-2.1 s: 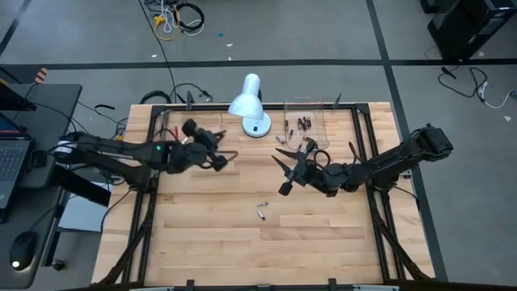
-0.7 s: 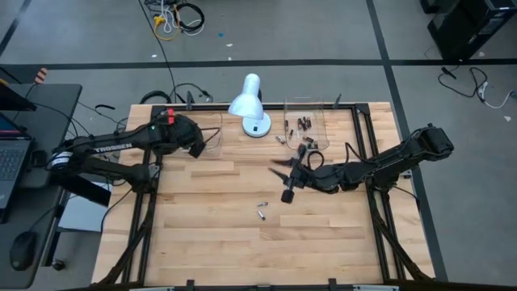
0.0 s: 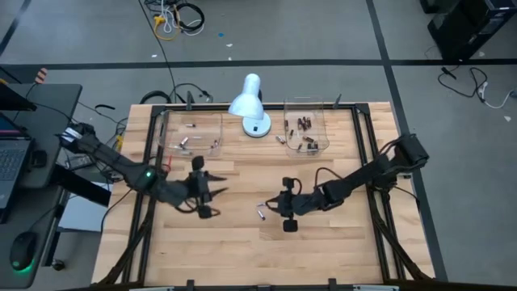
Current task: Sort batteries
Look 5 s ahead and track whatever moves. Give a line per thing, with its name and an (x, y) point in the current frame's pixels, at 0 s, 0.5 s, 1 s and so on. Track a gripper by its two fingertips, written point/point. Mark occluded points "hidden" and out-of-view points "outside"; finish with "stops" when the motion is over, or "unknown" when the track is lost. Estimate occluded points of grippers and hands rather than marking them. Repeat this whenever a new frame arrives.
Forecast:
robot's left gripper: (227, 178)/(228, 186) (225, 186)/(226, 193) (225, 186)/(226, 194) (225, 186)/(226, 194) (226, 189)/(228, 196) (233, 191)/(235, 198) (219, 182)/(221, 189) (190, 211)/(195, 214) (176, 208)/(182, 210) (186, 202)/(192, 204) (192, 200)/(198, 202)
robot's right gripper: (269, 209)/(269, 203) (267, 209)/(268, 202) (265, 206)/(265, 200) (263, 202)/(263, 202) (254, 200)/(254, 199) (248, 197)/(248, 197) (250, 196)/(250, 196) (251, 196)/(251, 196) (252, 201)/(252, 201) stops

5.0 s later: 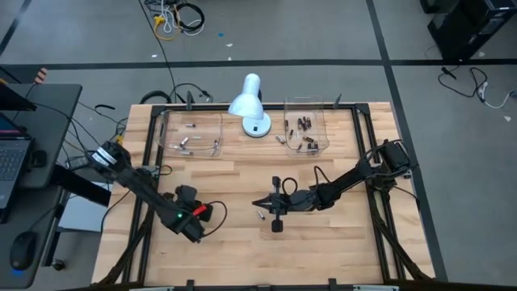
silver and black battery: hidden hidden hidden hidden hidden hidden hidden hidden (258, 155) hidden (279, 143)
robot's left gripper: (192, 200)/(198, 202) (189, 202)/(195, 205) (178, 219)/(182, 225) (185, 202)/(185, 208) (182, 202)/(181, 208) (191, 197)/(190, 203) (210, 201)/(211, 207) (214, 198)/(216, 205) (229, 198)/(232, 205) (247, 175)/(249, 182) (253, 201)/(251, 207)
robot's right gripper: (253, 205)/(253, 205) (253, 205)/(253, 205) (253, 205)/(253, 205) (252, 206)/(252, 206) (252, 205)/(252, 205) (250, 196)/(250, 196) (243, 183)/(243, 183) (249, 166)/(249, 166) (261, 167)/(261, 167) (289, 144)/(289, 144) (294, 144)/(294, 144)

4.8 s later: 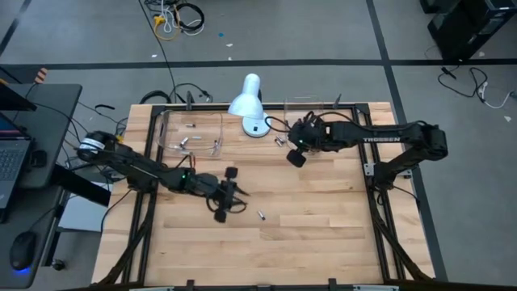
robot's left gripper: (249, 193)/(248, 200) (263, 210)/(260, 217) (262, 211)/(259, 217) (260, 207)/(258, 213) (258, 207)/(257, 211) (258, 210)/(258, 211) (246, 203)/(246, 204) (213, 158)/(213, 159) (173, 133)/(174, 133) (182, 135)/(182, 135) (181, 134)/(186, 135)
robot's right gripper: (295, 140)/(295, 140) (290, 152)/(290, 152) (288, 166)/(288, 166) (287, 171)/(287, 171) (286, 172)/(286, 172) (286, 173)/(286, 173) (287, 172)/(287, 172) (290, 169)/(290, 169) (289, 162)/(289, 162) (288, 144)/(288, 144) (287, 143)/(287, 143)

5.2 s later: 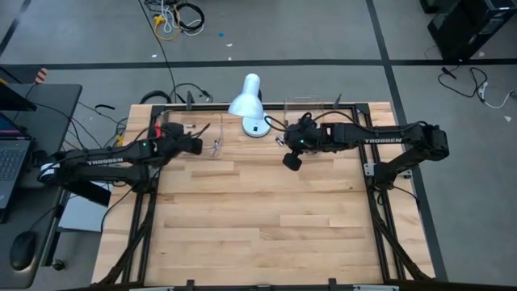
robot's left gripper: (184, 131)/(190, 133) (205, 118)/(210, 122) (205, 118)/(210, 122) (205, 117)/(210, 122) (205, 117)/(210, 122) (204, 117)/(209, 122) (208, 120)/(212, 125) (208, 113)/(213, 118) (197, 102)/(202, 106) (191, 102)/(196, 107) (190, 102)/(195, 107)
robot's right gripper: (286, 144)/(286, 144) (279, 139)/(279, 139) (297, 122)/(297, 122) (315, 108)/(315, 108) (320, 110)/(320, 110) (326, 106)/(326, 106) (322, 103)/(322, 103) (292, 128)/(292, 128) (275, 151)/(275, 151) (279, 152)/(279, 152) (280, 145)/(280, 145)

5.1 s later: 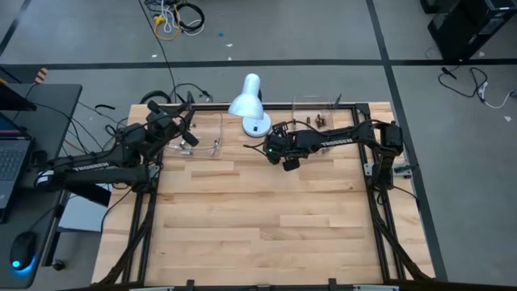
robot's left gripper: (190, 102)/(195, 107) (189, 102)/(195, 107) (190, 104)/(196, 108) (191, 104)/(196, 109) (191, 105)/(197, 110) (192, 106)/(197, 111) (212, 146)/(213, 153) (217, 168)/(217, 170) (217, 161)/(217, 162) (218, 167)/(218, 168) (219, 176)/(219, 177)
robot's right gripper: (280, 145)/(280, 145) (271, 163)/(271, 163) (276, 149)/(276, 149) (282, 140)/(282, 140) (283, 137)/(283, 137) (280, 144)/(280, 144) (270, 153)/(270, 153) (264, 166)/(264, 166) (247, 175)/(247, 172) (244, 183)/(246, 175) (242, 185)/(243, 180)

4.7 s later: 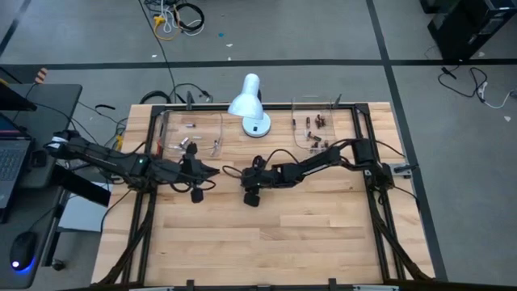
robot's left gripper: (219, 170)/(220, 171) (219, 178)/(219, 179) (219, 193)/(219, 195) (189, 195)/(190, 200) (180, 186)/(185, 188) (173, 190)/(177, 190) (171, 192)/(176, 192) (164, 188)/(168, 188) (164, 188)/(168, 188) (163, 188)/(167, 188) (158, 185)/(162, 185)
robot's right gripper: (242, 185)/(243, 178) (243, 184)/(243, 183) (232, 195)/(232, 195) (235, 199)/(235, 199) (233, 198)/(233, 198) (234, 198)/(234, 198) (237, 199)/(237, 199) (238, 197)/(238, 197) (239, 198)/(239, 198) (239, 201)/(239, 201) (241, 207)/(241, 207)

